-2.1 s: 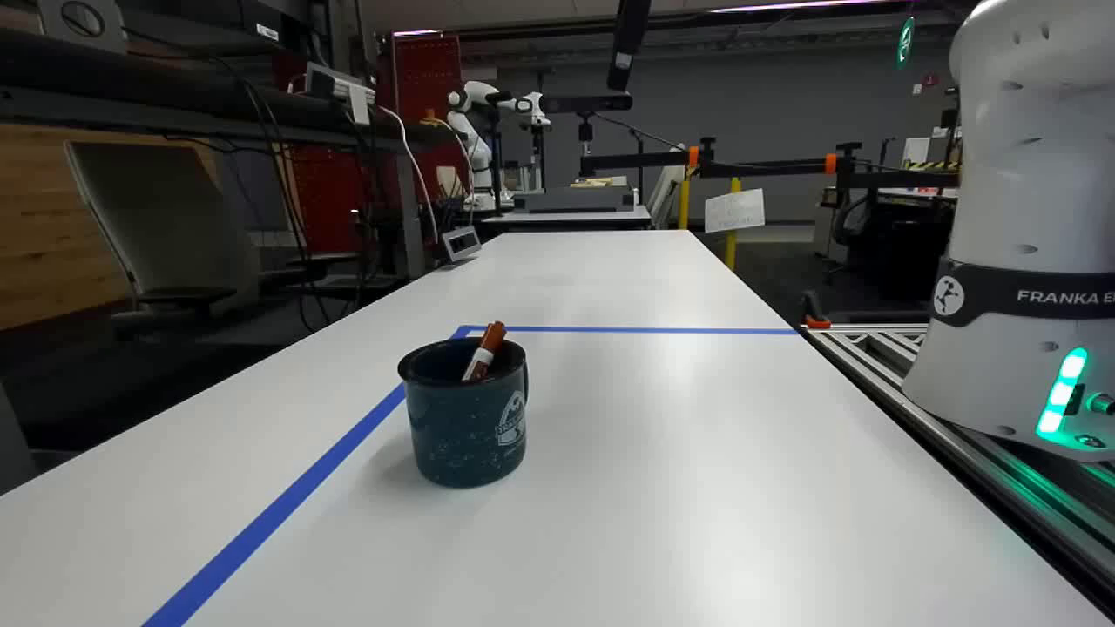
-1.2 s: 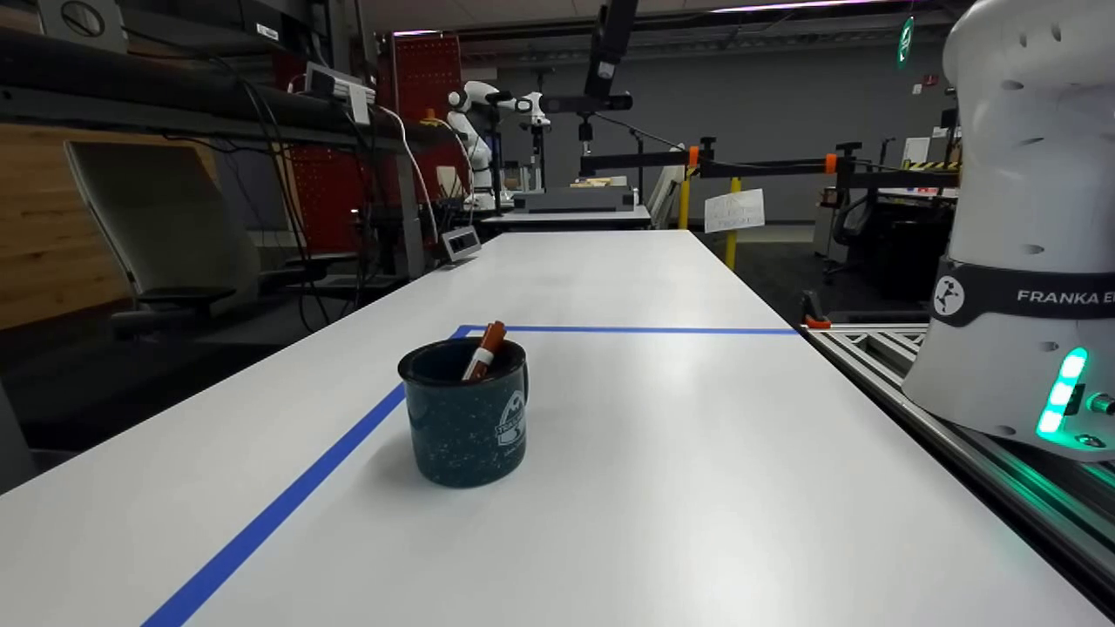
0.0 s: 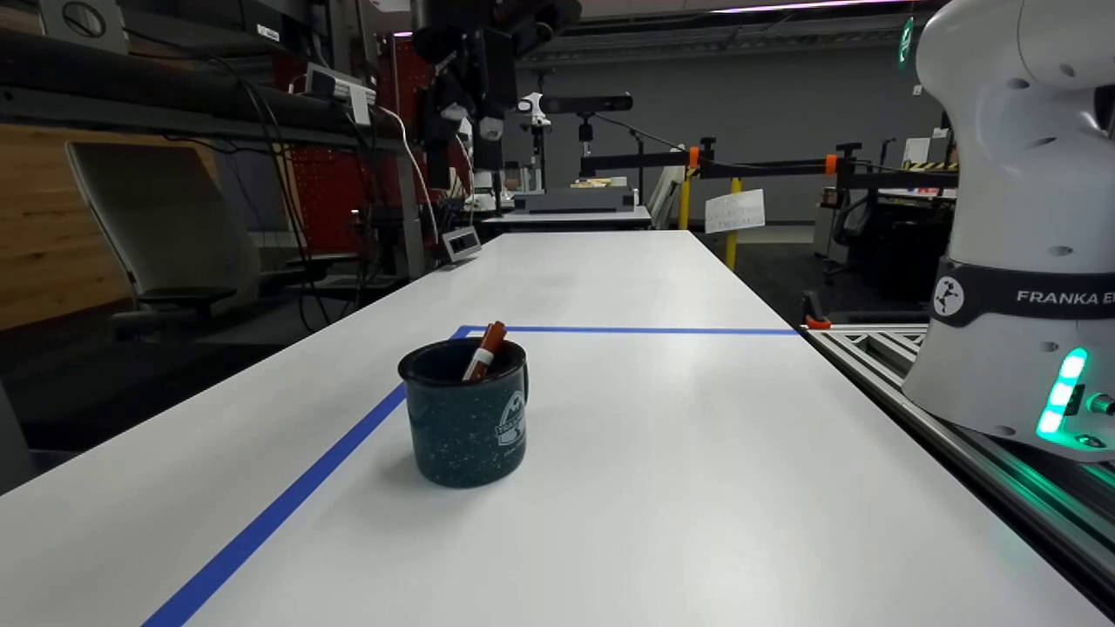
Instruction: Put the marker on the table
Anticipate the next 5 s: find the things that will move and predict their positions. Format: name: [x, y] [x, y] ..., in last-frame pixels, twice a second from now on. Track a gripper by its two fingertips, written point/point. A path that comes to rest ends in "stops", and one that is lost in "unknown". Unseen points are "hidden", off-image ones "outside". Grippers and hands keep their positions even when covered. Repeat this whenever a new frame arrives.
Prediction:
gripper: [442, 190]/[487, 174] [421, 225]/[478, 209] [414, 256]/[473, 246] [423, 264]/[481, 241] [427, 268]/[485, 244] [443, 271]/[504, 251] [447, 269]/[502, 267] [430, 305]/[482, 319] [431, 332]/[469, 348] [443, 343]/[468, 355] [469, 358]/[492, 369]

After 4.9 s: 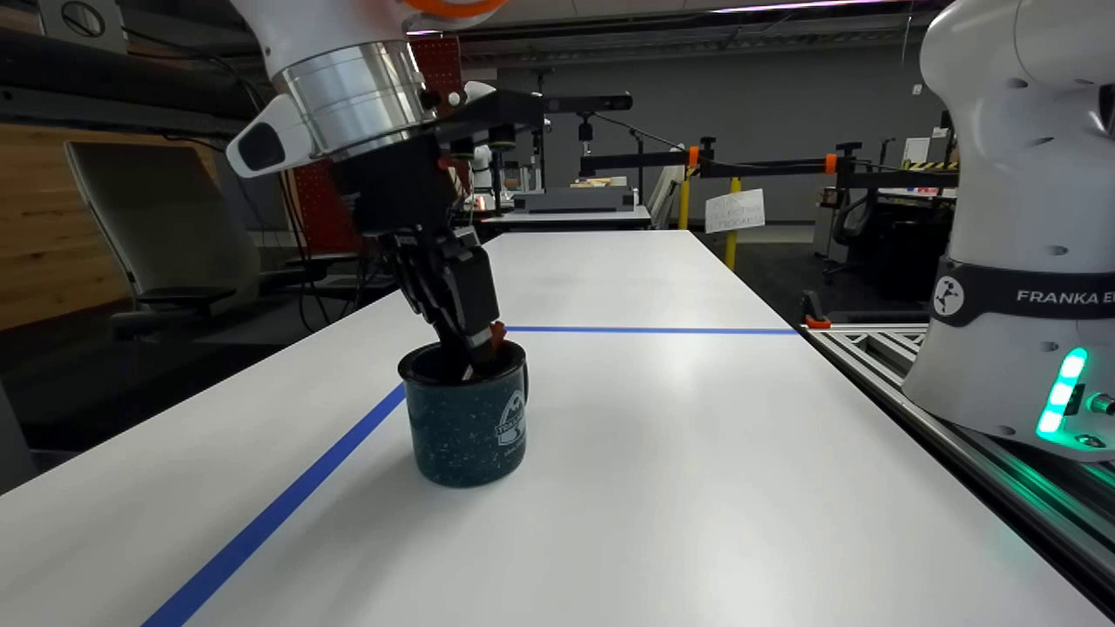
red-capped marker: [469, 383] [470, 385] [469, 382] [472, 359] [519, 295] [553, 265] [572, 276] [542, 304] [509, 362] [514, 388] [519, 401]
gripper: [462, 353]/[487, 365] [476, 361]/[500, 372] [482, 364]/[493, 369] [480, 338]/[491, 342] [536, 273]/[546, 274] [570, 251]/[577, 254] [606, 262]/[609, 268] [549, 291]/[550, 298] [523, 357]/[525, 365] [526, 384]/[530, 392] [516, 371]/[529, 399]

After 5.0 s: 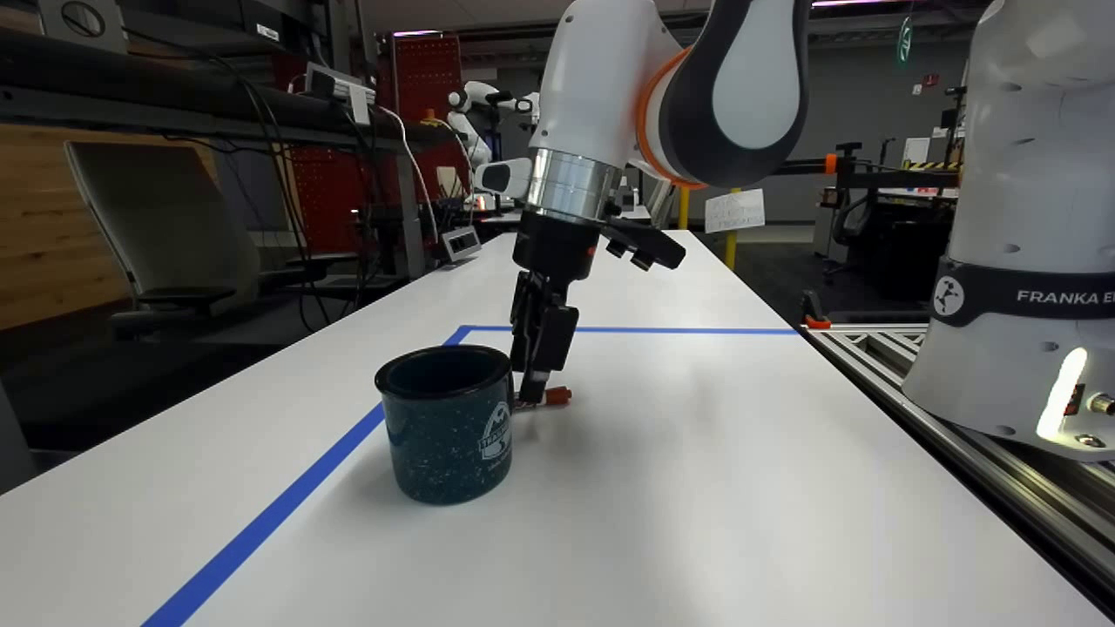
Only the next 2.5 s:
gripper: [516, 371]/[529, 399] [510, 378]/[531, 411] [535, 356]/[550, 374] [551, 274]/[561, 274] [566, 217]/[566, 219] [567, 216]/[566, 219]

